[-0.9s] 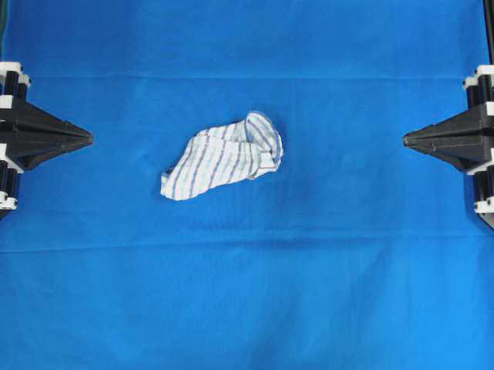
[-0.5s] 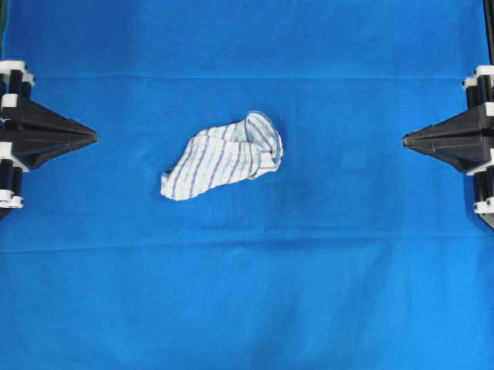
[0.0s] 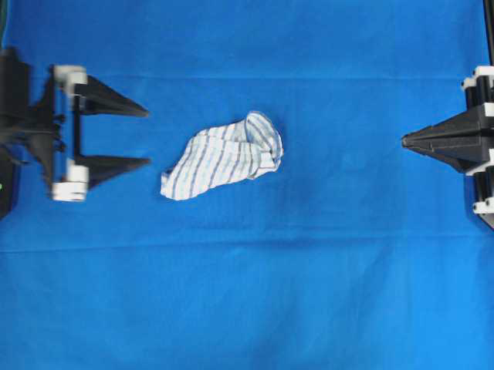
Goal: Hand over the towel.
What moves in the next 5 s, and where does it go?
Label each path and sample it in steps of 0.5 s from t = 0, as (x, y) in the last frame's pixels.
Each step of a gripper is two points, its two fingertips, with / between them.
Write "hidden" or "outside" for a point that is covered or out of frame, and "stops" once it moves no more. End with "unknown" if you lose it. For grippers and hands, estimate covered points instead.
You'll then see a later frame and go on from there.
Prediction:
white towel with blue stripes: (224, 156) (224, 156) (226, 155) (237, 153) (253, 142) (259, 127) (258, 127) (229, 128) (205, 128) (208, 117) (207, 126)
left gripper: (148, 113)/(150, 161) (182, 139)/(185, 180) (205, 154)/(209, 188) (210, 135)/(214, 162) (211, 104)/(215, 128) (212, 86)/(215, 113) (212, 86)/(215, 113) (213, 86)/(213, 113) (211, 86)/(211, 113) (211, 85)/(212, 113) (215, 70)/(211, 125)
right gripper: (401, 139)/(401, 143) (395, 141)/(395, 146) (389, 143)/(389, 148) (388, 143)/(388, 148) (387, 141)/(387, 146) (384, 141)/(384, 146) (341, 123)/(339, 136) (266, 94)/(254, 137) (233, 83)/(221, 140) (237, 91)/(228, 124) (239, 99)/(230, 133)

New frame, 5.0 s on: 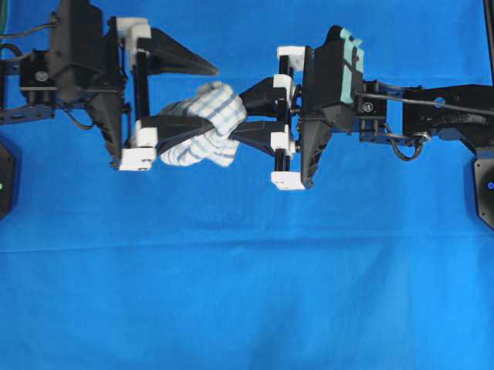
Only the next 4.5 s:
white towel with blue stripes: (205, 126) (226, 125) (246, 125) (246, 132) (243, 139) stops
left gripper: (218, 71)/(214, 125) (172, 64)/(171, 120) (126, 57)/(129, 115) (122, 57)/(125, 115) (123, 57)/(126, 115) (123, 58)/(126, 116) (123, 60)/(127, 118) (114, 63)/(117, 120) (84, 78)/(86, 133) (68, 105)/(69, 154)
right gripper: (238, 99)/(228, 133) (261, 99)/(251, 133) (283, 99)/(274, 132) (273, 109)/(264, 140) (258, 119)/(251, 150) (258, 116)/(251, 148) (289, 83)/(282, 121) (331, 60)/(325, 103) (391, 74)/(386, 117) (418, 105)/(414, 144)

